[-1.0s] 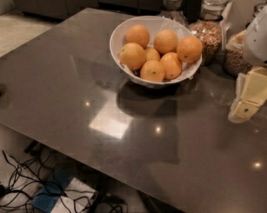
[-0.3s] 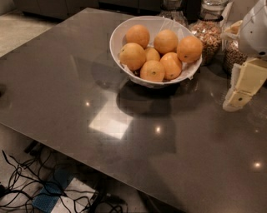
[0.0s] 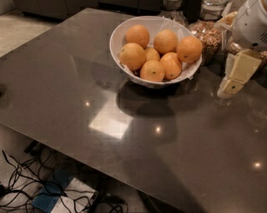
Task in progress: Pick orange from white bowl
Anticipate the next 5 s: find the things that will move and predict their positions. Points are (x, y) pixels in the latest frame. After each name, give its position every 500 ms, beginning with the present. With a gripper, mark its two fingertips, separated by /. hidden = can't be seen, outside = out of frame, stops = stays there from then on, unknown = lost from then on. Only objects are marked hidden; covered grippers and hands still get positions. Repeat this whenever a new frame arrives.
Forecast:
robot gripper: (221, 96)/(215, 26) (214, 82)/(211, 15) (212, 74)/(209, 8) (212, 73)/(211, 7) (211, 69)/(217, 5) (209, 66)/(222, 11) (206, 65)/(222, 15) (202, 65)/(218, 18) (199, 66)/(212, 19) (193, 65)/(202, 20) (188, 64)/(194, 24)

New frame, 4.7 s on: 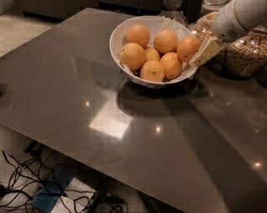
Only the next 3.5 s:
orange: (190, 49) (190, 49) (190, 49) (190, 49) (189, 50) (188, 48) (184, 45) (181, 43)
robot gripper: (191, 64)/(197, 22) (187, 64)/(192, 25) (184, 66)/(188, 30) (182, 67)/(186, 35) (181, 64)/(186, 38) (181, 62)/(185, 36) (177, 61)/(181, 32) (174, 59)/(178, 30)

